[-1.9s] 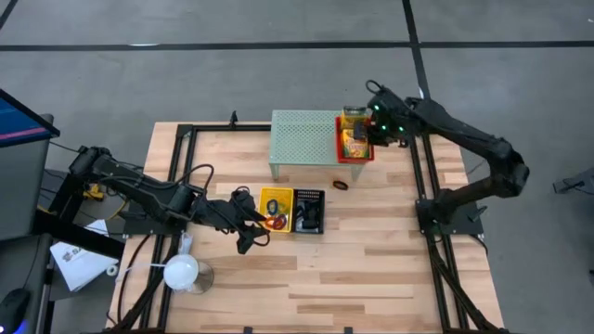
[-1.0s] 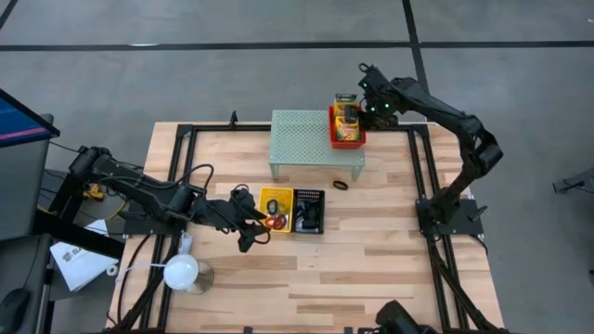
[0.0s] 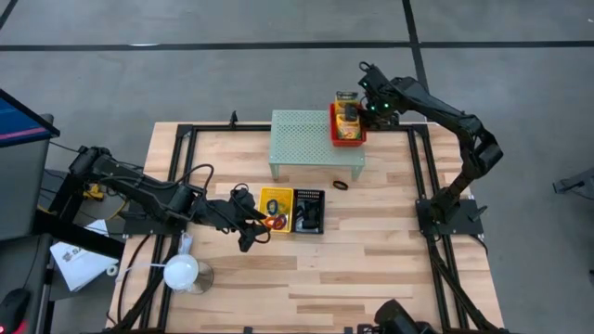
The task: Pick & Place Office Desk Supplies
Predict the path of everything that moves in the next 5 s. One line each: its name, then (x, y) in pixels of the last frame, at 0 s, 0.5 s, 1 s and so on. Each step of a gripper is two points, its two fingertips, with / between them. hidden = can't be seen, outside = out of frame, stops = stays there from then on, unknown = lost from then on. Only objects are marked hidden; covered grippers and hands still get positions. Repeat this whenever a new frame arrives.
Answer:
robot's right gripper: (360, 127)/(360, 127) (360, 128)/(360, 128) (357, 131)/(358, 131) (357, 130)/(360, 130) (364, 128)/(367, 129) (361, 129)/(365, 129) (361, 129)/(365, 130) (369, 122)/(373, 122) (372, 143)/(375, 143) (364, 201)/(366, 198) (349, 209)/(351, 206)

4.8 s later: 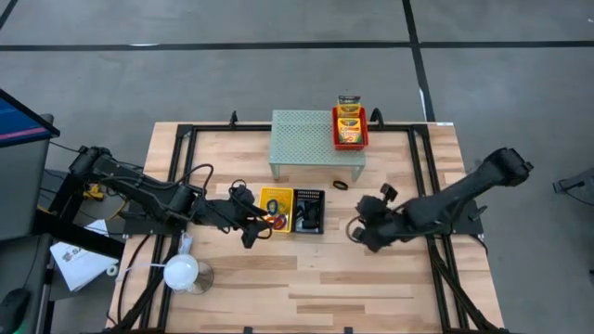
small black stapler: (341, 185) (341, 185) (341, 185) (341, 185) (341, 185) (339, 190) (339, 204) (327, 216) (309, 213) stops
robot's left gripper: (268, 214)/(273, 224) (269, 216)/(274, 225) (270, 219)/(275, 227) (274, 219)/(279, 226) (275, 218)/(280, 224) (275, 218)/(280, 224) (275, 219)/(280, 226) (264, 224)/(269, 233) (264, 224)/(269, 233) (263, 227)/(268, 236) (264, 229)/(267, 241)
robot's right gripper: (356, 207)/(358, 204) (341, 205)/(344, 202) (337, 194)/(347, 187) (338, 192)/(348, 189) (339, 191)/(350, 189) (344, 190)/(345, 190) (350, 206)/(350, 206) (337, 220)/(337, 220) (314, 218)/(314, 218) (313, 210)/(318, 208) (313, 211)/(321, 207)

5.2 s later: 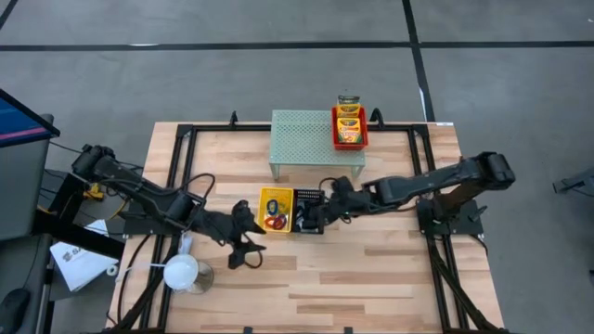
black plastic basket: (308, 212) (308, 212) (308, 212) (308, 212) (308, 212) (308, 212) (308, 212) (309, 211) (310, 213) (310, 220) (294, 199)
robot's left gripper: (266, 234)/(266, 247) (294, 241)/(291, 258) (300, 234)/(300, 248) (311, 236)/(310, 250) (312, 231)/(312, 245) (311, 229)/(310, 240) (309, 230)/(309, 241) (308, 234)/(308, 235) (312, 237)/(312, 237) (307, 241)/(307, 241) (293, 222)/(293, 222)
robot's right gripper: (321, 211)/(329, 208) (347, 200)/(356, 197) (354, 202)/(363, 199) stops

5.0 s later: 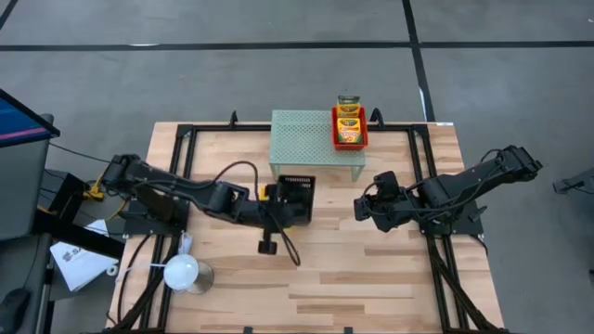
black plastic basket: (294, 199) (291, 168) (296, 155) (298, 146) (296, 143) (295, 138) (294, 133) stops
robot's left gripper: (293, 222)/(293, 222) (290, 190)/(290, 190) (292, 162)/(292, 162) (293, 168)/(293, 168) (294, 154)/(294, 158) (291, 140)/(290, 150) (296, 142)/(300, 151) (302, 136)/(312, 146) (304, 140)/(313, 150) (306, 147)/(311, 154) (308, 148)/(310, 152)

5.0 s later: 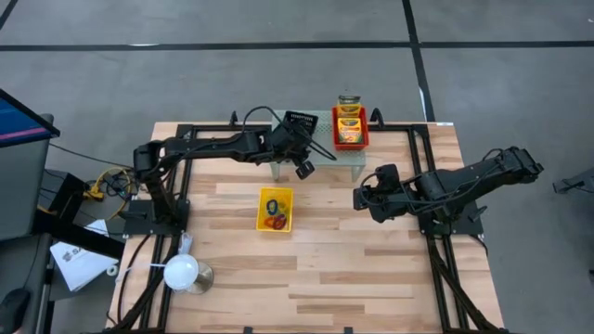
black plastic basket: (297, 133) (298, 135) (297, 137) (298, 136) (298, 135) (299, 135) (302, 137) (300, 125) (300, 114) (304, 112) (306, 113)
robot's left gripper: (308, 148)/(310, 152) (304, 156)/(305, 160) (300, 158)/(301, 164) (303, 146)/(308, 157) (305, 141)/(309, 149) (306, 146)/(308, 149) (306, 154)/(306, 154) (304, 139)/(304, 139) (300, 128)/(300, 128) (306, 127)/(306, 127) (307, 126)/(307, 127)

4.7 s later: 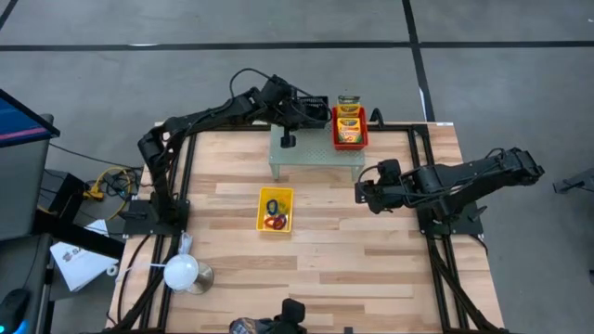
robot's left gripper: (308, 126)/(308, 126) (307, 127)/(307, 127) (307, 128)/(307, 128) (308, 127)/(308, 128) (309, 125)/(309, 131) (308, 123)/(308, 129) (308, 121)/(308, 128) (314, 123)/(314, 131) (274, 166)/(277, 172) (251, 210)/(261, 212) (278, 219)/(284, 221)

